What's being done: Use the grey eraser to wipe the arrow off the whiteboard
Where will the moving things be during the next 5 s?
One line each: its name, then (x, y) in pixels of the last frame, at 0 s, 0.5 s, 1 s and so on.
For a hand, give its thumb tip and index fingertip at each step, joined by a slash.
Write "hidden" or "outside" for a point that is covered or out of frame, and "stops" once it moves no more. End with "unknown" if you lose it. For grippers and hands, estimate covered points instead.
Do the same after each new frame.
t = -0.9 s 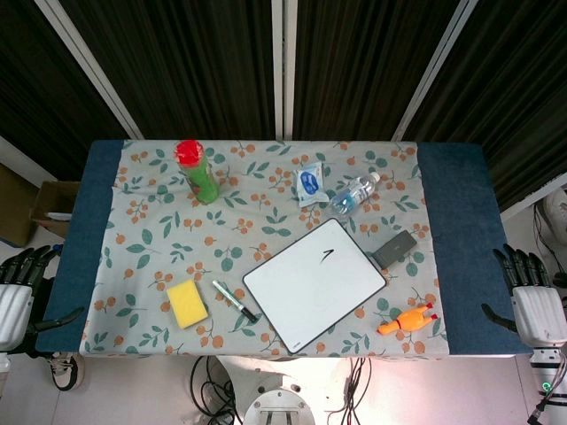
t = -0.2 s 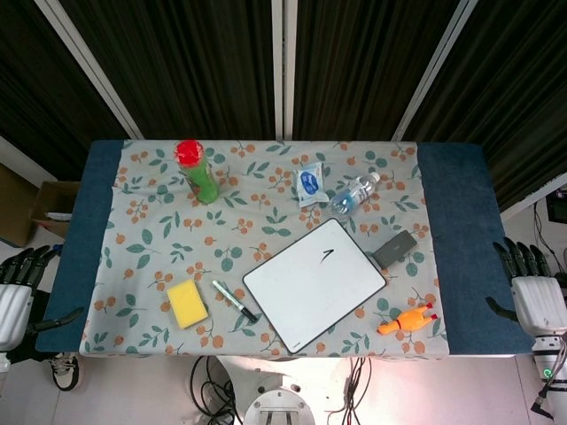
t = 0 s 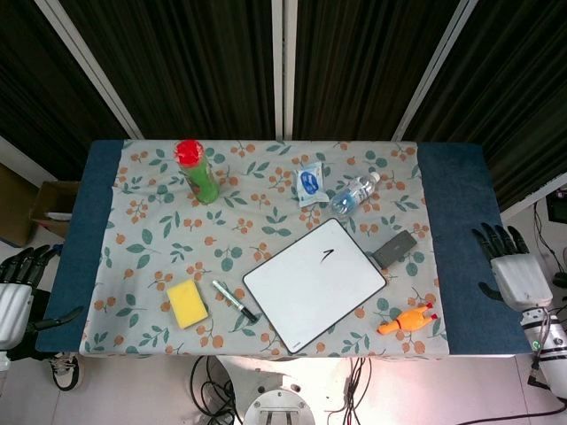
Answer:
grey eraser: (394, 250) (394, 250) (394, 250) (394, 250) (392, 248) (367, 253) (321, 262) (320, 250) (323, 254) (340, 266) (317, 254)
left hand: (82, 307)/(58, 248) (87, 307)/(62, 245) (89, 306)/(65, 247) (87, 306)/(62, 246) (85, 306)/(61, 247) (83, 306)/(58, 248) (77, 307)/(50, 251) (76, 307)/(49, 250) (76, 308)/(49, 251) (80, 308)/(53, 251) (73, 307)/(46, 251)
right hand: (479, 283)/(472, 229) (431, 270)/(401, 229) (400, 263)/(372, 227) (395, 262)/(375, 236) (391, 260)/(376, 239) (368, 265)/(351, 245) (322, 273)/(303, 255) (321, 261)/(303, 243) (324, 267)/(307, 246) (341, 277)/(322, 257) (317, 265)/(300, 245)

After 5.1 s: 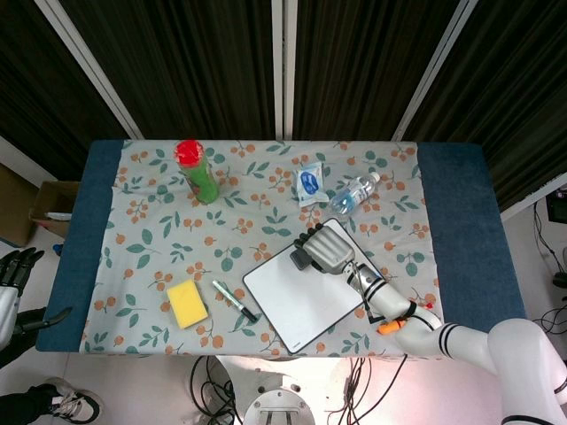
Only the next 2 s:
grey eraser: (313, 251) (329, 254) (361, 260) (391, 246) (407, 234)
left hand: (72, 307)/(44, 251) (72, 307)/(45, 251) (76, 307)/(50, 251) (79, 308)/(53, 251) (81, 308)/(56, 251)
right hand: (313, 263)/(295, 243) (329, 267)/(311, 246) (361, 272)/(344, 250) (389, 259)/(376, 235) (401, 247)/(392, 221)

